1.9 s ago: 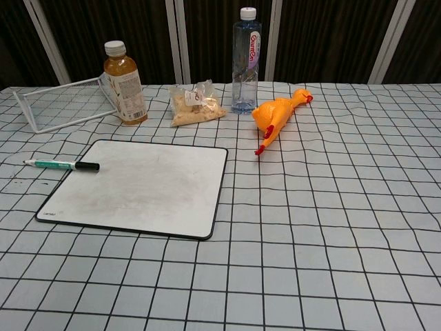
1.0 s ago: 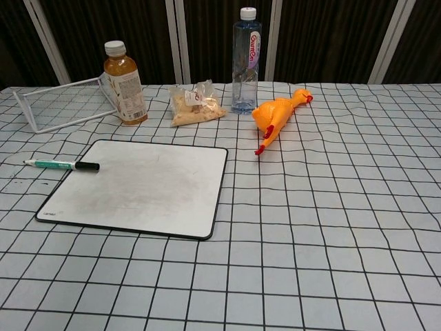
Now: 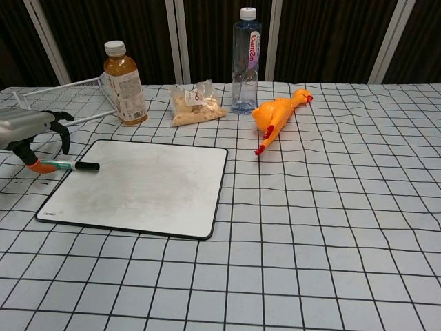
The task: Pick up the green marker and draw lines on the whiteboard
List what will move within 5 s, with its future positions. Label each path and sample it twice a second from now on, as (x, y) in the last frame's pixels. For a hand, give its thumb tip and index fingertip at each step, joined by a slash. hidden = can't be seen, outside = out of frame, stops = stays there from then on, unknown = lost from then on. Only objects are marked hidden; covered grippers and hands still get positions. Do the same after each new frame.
green marker with black cap: (62, 165) (64, 160) (95, 118) (143, 110) (165, 128) (163, 136) (161, 136) (136, 117) (144, 95) (171, 112) (187, 123)
robot hand with orange thumb: (55, 168)/(65, 153) (68, 166)/(72, 155) (100, 124)/(97, 111) (149, 115)/(152, 101) (170, 132)/(176, 118) (168, 140)/(172, 126) (166, 140)/(164, 127) (141, 123)/(139, 109) (150, 100)/(145, 87) (178, 115)/(172, 102) (193, 125)/(188, 113)

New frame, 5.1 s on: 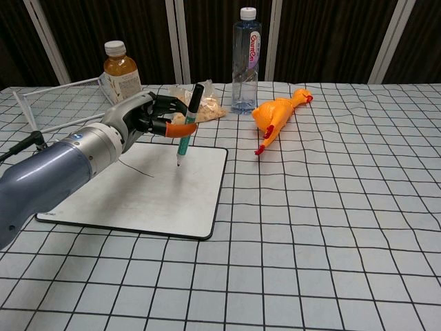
green marker with black cap: (189, 124) (192, 128) (183, 137) (169, 140) (134, 150) (100, 148) (68, 74) (55, 96) (49, 144) (54, 166) (56, 175)
robot hand with orange thumb: (196, 127)/(190, 114) (198, 131)/(192, 119) (190, 139)/(185, 128) (175, 143)/(170, 131) (141, 152)/(134, 140) (107, 150)/(110, 137) (76, 78)/(83, 67) (62, 102)/(65, 86) (50, 149)/(53, 136) (39, 165)/(47, 142) outside

